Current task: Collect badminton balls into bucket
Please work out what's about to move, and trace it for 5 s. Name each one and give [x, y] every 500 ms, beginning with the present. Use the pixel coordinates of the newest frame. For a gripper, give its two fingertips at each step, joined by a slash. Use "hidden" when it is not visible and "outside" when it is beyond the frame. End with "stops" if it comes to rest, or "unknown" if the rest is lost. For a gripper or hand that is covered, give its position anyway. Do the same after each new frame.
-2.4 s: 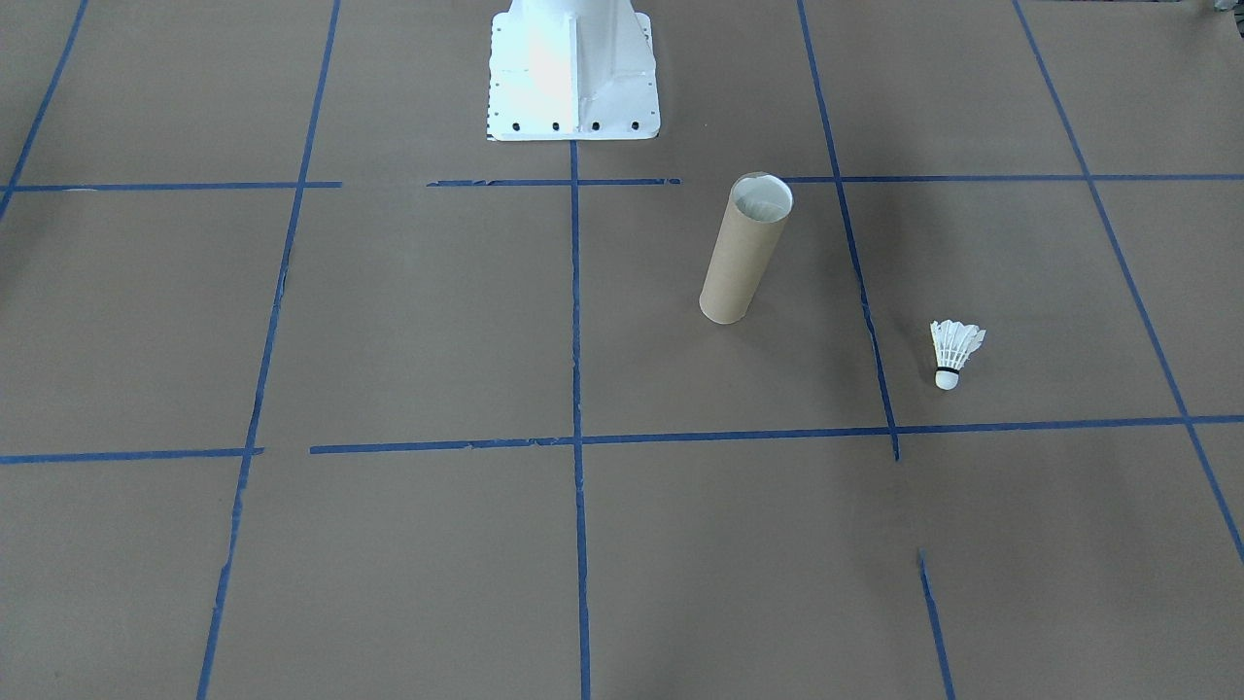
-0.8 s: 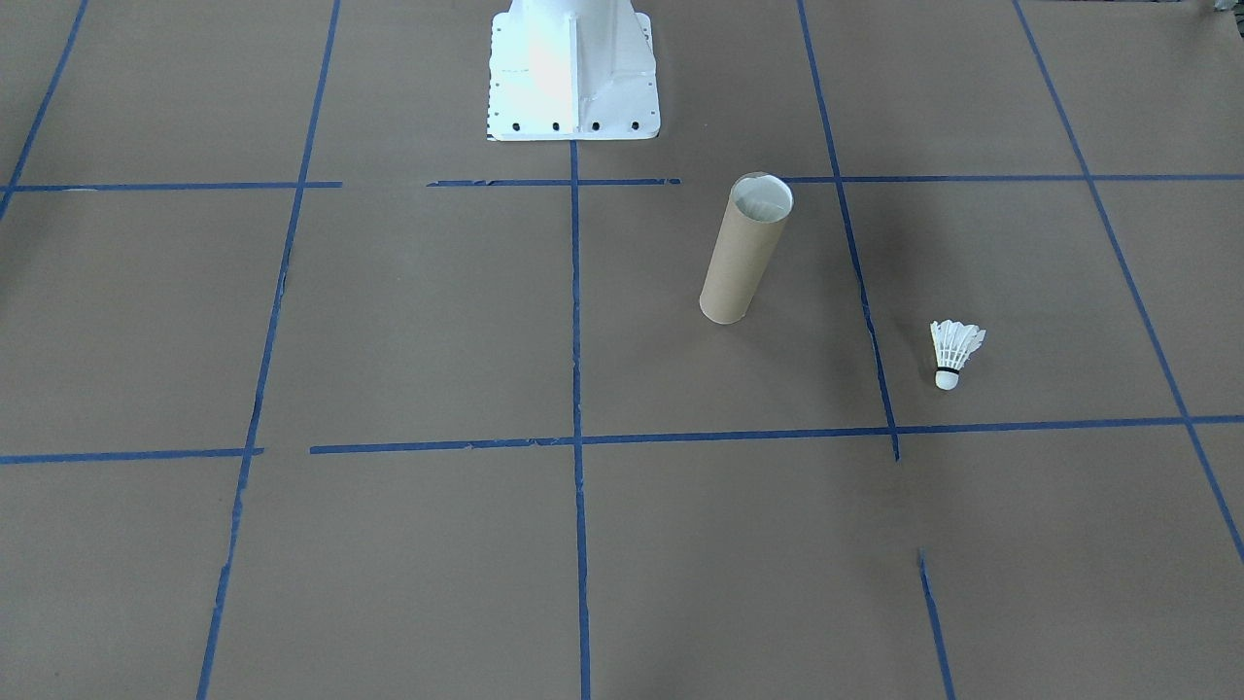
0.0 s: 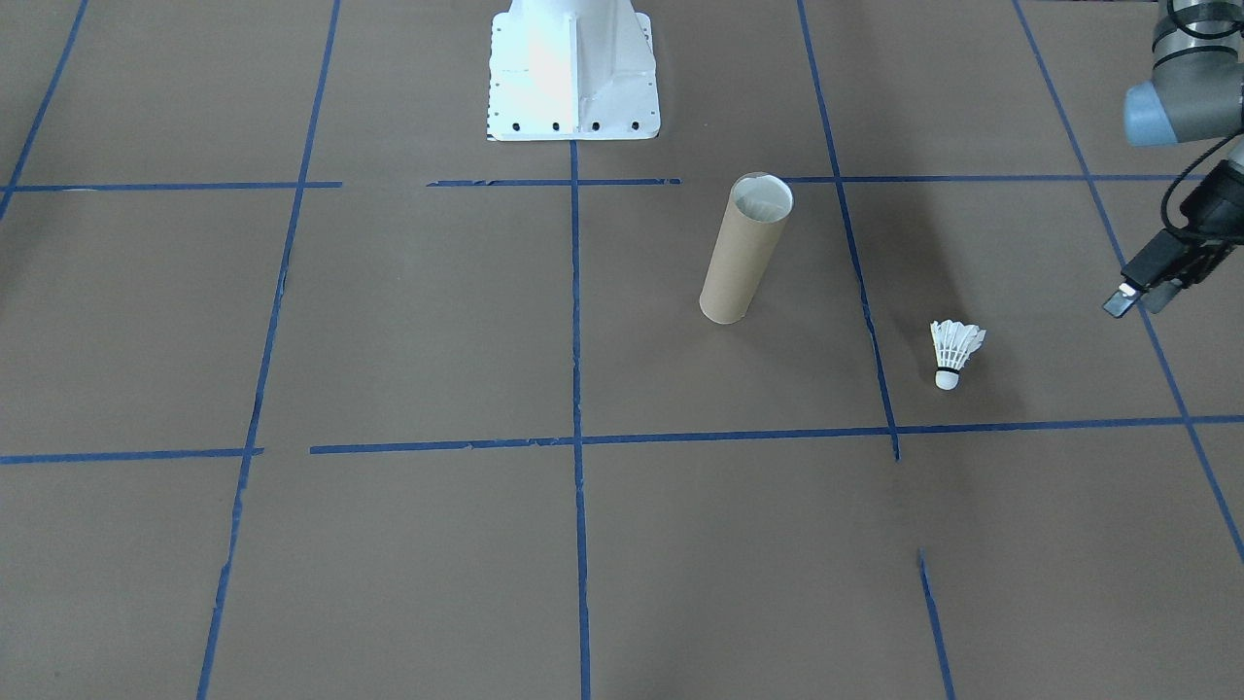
white feather shuttlecock: [954, 350] [954, 350] [954, 350] [953, 351] [951, 352] [944, 335] [933, 303] [939, 289] [934, 269] [856, 202] [793, 149]
black robot gripper: [1114, 311]/[1147, 307] [1039, 324]/[1047, 307] [984, 335]/[978, 311] [975, 341]/[971, 321] [965, 347]/[965, 331] [951, 333]/[954, 321] [934, 301]/[939, 291] [933, 285]/[941, 274] [922, 264]/[932, 252] [840, 198]/[850, 187] [774, 147]/[786, 136]

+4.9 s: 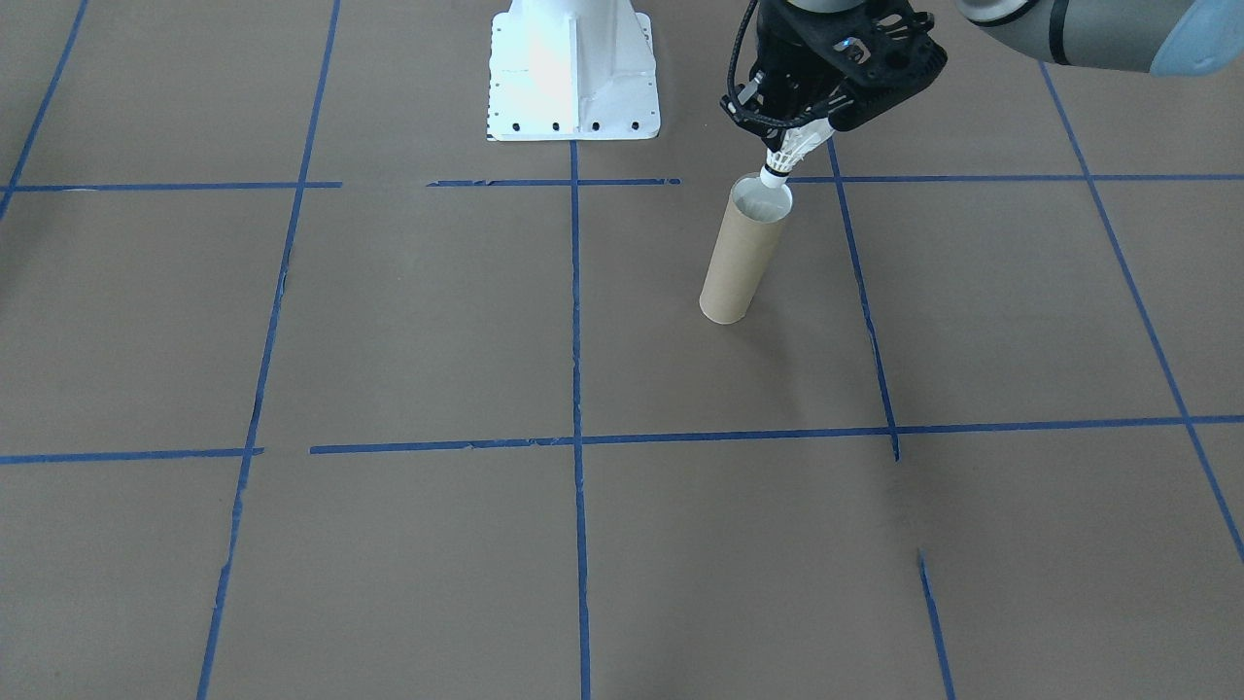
white feather shuttlecock: [793, 148] [795, 155] [796, 162] [783, 178] [766, 198] stops
black robot gripper: [774, 146]/[785, 134] [774, 154]/[788, 142] [775, 161]/[790, 150] [762, 172]/[777, 159] [744, 184]/[760, 169] [805, 212]/[815, 195] [886, 244]/[889, 226] outside outside outside outside

